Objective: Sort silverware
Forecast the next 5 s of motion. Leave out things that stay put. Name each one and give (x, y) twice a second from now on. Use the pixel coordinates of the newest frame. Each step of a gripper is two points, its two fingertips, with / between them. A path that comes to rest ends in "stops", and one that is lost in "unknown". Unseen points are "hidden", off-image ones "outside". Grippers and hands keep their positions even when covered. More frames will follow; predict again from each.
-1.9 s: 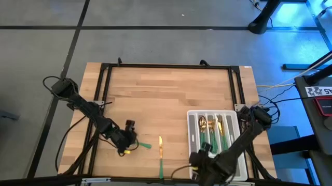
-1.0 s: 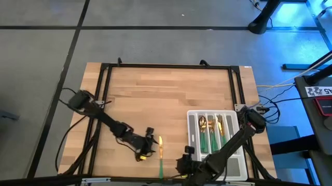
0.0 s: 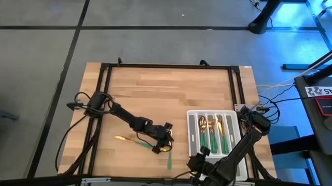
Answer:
gold knife with green handle: (170, 149) (161, 130) (149, 124) (142, 123) (144, 126) (148, 127) (151, 128) (153, 129) stops
robot's left gripper: (173, 141)/(171, 146) (161, 124)/(161, 126) (156, 119)/(156, 122) (141, 114)/(142, 116) (142, 119)/(142, 120) (144, 128)/(144, 129) (143, 128)/(144, 130) (143, 127)/(143, 134) (145, 127)/(144, 136) (149, 126)/(149, 133) (148, 131)/(148, 131)
robot's right gripper: (187, 163)/(190, 157) (184, 159)/(187, 152) (160, 143)/(163, 136) (149, 134)/(152, 125) (151, 130)/(152, 125) (153, 128)/(153, 128) (153, 129)/(153, 129) (152, 132)/(152, 131) (153, 131)/(153, 130) (153, 132)/(153, 131) (153, 134)/(153, 132)

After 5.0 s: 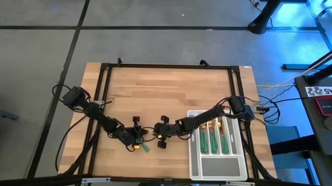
gold knife with green handle: (155, 131) (158, 132) (171, 133) (190, 133) (210, 133) (222, 134) stops
robot's left gripper: (148, 131)/(148, 131) (148, 131)/(148, 131) (148, 130)/(148, 132) (148, 122)/(150, 128) (149, 121)/(150, 127) (150, 118)/(151, 123) (152, 120)/(153, 125) (157, 124)/(157, 130) (138, 140)/(136, 146) (156, 128)/(156, 134) (138, 138)/(137, 144)
robot's right gripper: (153, 134)/(153, 132) (158, 135)/(158, 129) (163, 133)/(164, 132) (204, 135)/(205, 135) (233, 143)/(234, 143) (228, 140)/(229, 140) (224, 141)/(226, 140) (222, 138)/(227, 135) (181, 139)/(183, 133) (170, 135)/(172, 129) (155, 134)/(157, 129)

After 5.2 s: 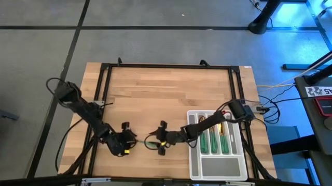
gold knife with green handle: (139, 141) (149, 129) (157, 122) (158, 120) (158, 118) (155, 125) (151, 130) (145, 137) (137, 154) (135, 153) (140, 135)
robot's left gripper: (137, 136)/(137, 142) (148, 127)/(149, 132) (145, 125)/(146, 131) (139, 123)/(141, 128) (141, 130)/(142, 136) (144, 123)/(145, 129) (147, 122)/(147, 129) (147, 127)/(146, 132) (146, 127)/(146, 133) (133, 142)/(133, 145) (129, 160)/(129, 160)
robot's right gripper: (149, 140)/(150, 132) (149, 138)/(150, 129) (152, 127)/(155, 121) (155, 119)/(159, 115) (161, 122)/(162, 121) (161, 127)/(161, 127) (156, 135)/(156, 134) (155, 138)/(155, 137) (154, 137)/(154, 137) (141, 151)/(141, 151) (149, 134)/(149, 133)

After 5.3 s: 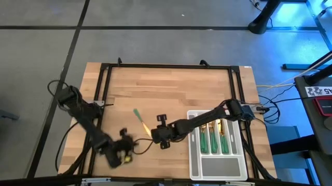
gold knife with green handle: (144, 125) (142, 125) (144, 124) (153, 122) (152, 122) (152, 123) (151, 127) (151, 132) stops
robot's left gripper: (139, 146)/(140, 146) (133, 119)/(133, 119) (143, 116)/(143, 116) (149, 126)/(149, 126) (140, 128)/(140, 128) (137, 129)/(137, 129) (135, 132)/(135, 132) (136, 133)/(136, 133) (137, 136)/(137, 136) (141, 136)/(141, 140) (143, 129)/(143, 136)
robot's right gripper: (155, 131)/(155, 131) (165, 139)/(165, 139) (171, 142)/(171, 142) (162, 135)/(162, 134) (154, 124)/(150, 116) (156, 129)/(155, 126) (153, 137)/(153, 135) (149, 139)/(148, 132) (154, 135)/(154, 132) stops

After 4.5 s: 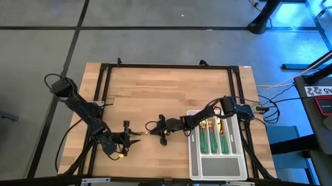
gold knife with green handle: (150, 133) (149, 133) (148, 134) (148, 135) (148, 135) (151, 135) (170, 136) (220, 133) (225, 137) (223, 133) (223, 134)
robot's left gripper: (141, 136)/(141, 140) (143, 129)/(143, 136) (143, 134)/(143, 135) (143, 135)/(143, 135) (143, 135)/(143, 135) (143, 136)/(143, 136) (147, 129)/(147, 133) (146, 119)/(148, 124) (146, 119)/(148, 123) (147, 119)/(149, 123) (149, 122)/(150, 127)
robot's right gripper: (154, 135)/(154, 134) (153, 134)/(153, 133) (153, 136)/(152, 134) (160, 138)/(159, 132) (159, 134)/(159, 128) (161, 139)/(161, 134) (168, 141)/(168, 141) (204, 142)/(204, 142) (233, 148)/(233, 148) (230, 141)/(231, 140) (234, 143)/(239, 139)

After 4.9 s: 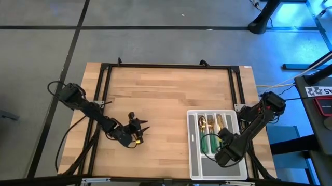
robot's left gripper: (148, 122)/(150, 126) (157, 122)/(158, 127) (166, 101)/(166, 103) (152, 78)/(152, 78) (136, 87)/(136, 87) (134, 98)/(134, 98) (133, 102)/(133, 102) stops
robot's right gripper: (231, 142)/(234, 139) (218, 147)/(220, 141) (202, 125)/(202, 125) (190, 111)/(190, 111) (206, 107)/(206, 107) (207, 109)/(207, 109) (207, 107)/(207, 107) stops

